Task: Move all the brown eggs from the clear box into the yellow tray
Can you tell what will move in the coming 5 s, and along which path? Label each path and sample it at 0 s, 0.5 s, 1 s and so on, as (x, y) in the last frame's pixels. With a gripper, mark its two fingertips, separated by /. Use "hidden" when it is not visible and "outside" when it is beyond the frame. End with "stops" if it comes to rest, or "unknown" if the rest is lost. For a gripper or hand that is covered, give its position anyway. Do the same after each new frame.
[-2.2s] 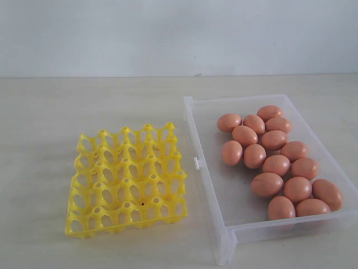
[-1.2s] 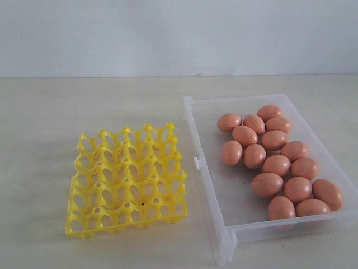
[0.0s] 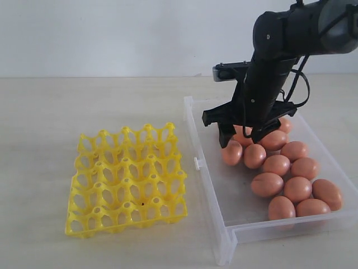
brown egg: (232, 153) (235, 155) (239, 157) (223, 109) (130, 51) (84, 80) (82, 120) (83, 123) (87, 137) (88, 138) (89, 140)
brown egg: (244, 136) hidden hidden (247, 133) (245, 138) (247, 144) (249, 146) (249, 146) hidden hidden hidden
brown egg: (255, 156) (257, 160) (260, 164) (261, 164) (261, 164) (261, 164) (261, 164) (261, 164) hidden hidden hidden
robot's right gripper: (222, 143)/(251, 139) (218, 155)/(246, 153) (224, 161)/(244, 158) (215, 115)/(233, 110) (115, 56)/(137, 47) (64, 88)/(85, 77) (69, 125)/(88, 113) (72, 128)/(90, 117) (75, 139)/(93, 129) (74, 138)/(92, 128) (72, 138)/(94, 125)

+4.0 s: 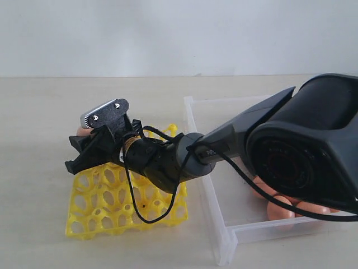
brown egg: hidden hidden hidden (274, 140) (274, 140) (274, 140) (274, 140) hidden (282, 138) stops
robot's right gripper: (75, 139)/(93, 129) (74, 138)/(92, 128) (72, 138)/(94, 125) (74, 75)/(79, 73) (189, 109)/(189, 109) (261, 126)/(261, 126) (239, 153)/(267, 151) (237, 152)/(265, 150) (243, 147)/(265, 145) (246, 151)/(266, 143) (240, 144)/(265, 141)

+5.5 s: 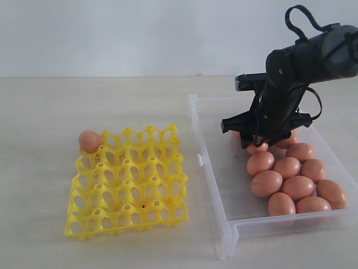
brown egg: (257, 144) (237, 111) (205, 82) (137, 81) (116, 107) (114, 116) (113, 122) (116, 123) (110, 133) (111, 137) (111, 138)
brown egg: (243, 129) (235, 122) (229, 117) hidden hidden (230, 120) (230, 121) (230, 121) (230, 121) (230, 121) hidden
robot's right gripper: (244, 144)/(266, 143) (242, 107)/(265, 103) (185, 72)/(207, 67) (120, 92)/(139, 81) (104, 113)/(121, 102) (105, 121)/(121, 109) (100, 127)/(116, 114) (105, 128)/(121, 116) (98, 137)/(114, 125) (97, 140)/(115, 127) (98, 119)/(119, 107)

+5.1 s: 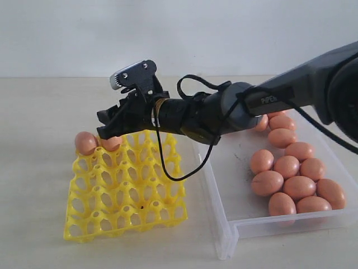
brown egg: (282, 138) (282, 138) (282, 138) (282, 138) (282, 138) (282, 138) hidden hidden hidden hidden (177, 67)
brown egg: (261, 162) (261, 162) (261, 162) (261, 162) (261, 162) (261, 162) (261, 161) (261, 161) (255, 156) stops
robot's right gripper: (101, 116)/(122, 104) (116, 79)/(117, 79) (229, 73)/(229, 73) (304, 114)/(304, 114) (290, 139)/(289, 122) (277, 139)/(276, 113) (269, 139)/(269, 117) (280, 147)/(280, 124) (286, 144)/(288, 126) (250, 102)/(267, 92) (188, 79)/(206, 70)

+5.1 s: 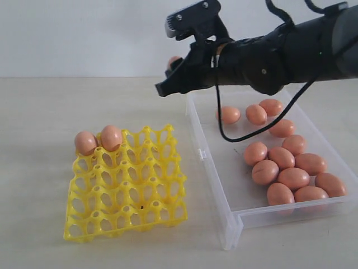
brown egg: (177, 67) (123, 81) (124, 112) (131, 129) (134, 133) (133, 134) stops
robot's right gripper: (170, 75)/(187, 66) (113, 89)/(132, 82) (118, 115)/(136, 108) (124, 133)/(141, 125) (128, 138)/(144, 130) (125, 141)/(148, 130) (127, 107)/(153, 95) (262, 117)/(289, 104) (250, 113)/(275, 103) (243, 109)/(264, 97) (243, 117)/(263, 104)

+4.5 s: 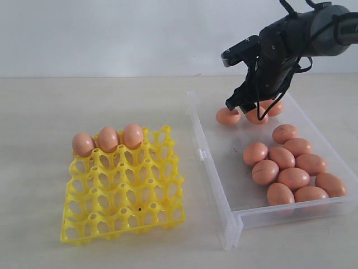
brown egg: (257, 115) (257, 116) (256, 116) (248, 108) (239, 101) (216, 101) (180, 105) (159, 112) (153, 117) (152, 121) (153, 125)
robot's right gripper: (244, 109)/(265, 96) (243, 116)/(263, 104) (246, 117)/(260, 107) (246, 105)/(262, 97) (232, 101)/(250, 97) (206, 87)/(223, 82) (167, 93)/(183, 85) (152, 111)/(167, 105) (148, 118)/(161, 112) (145, 119)/(158, 113) (148, 127)/(161, 119)

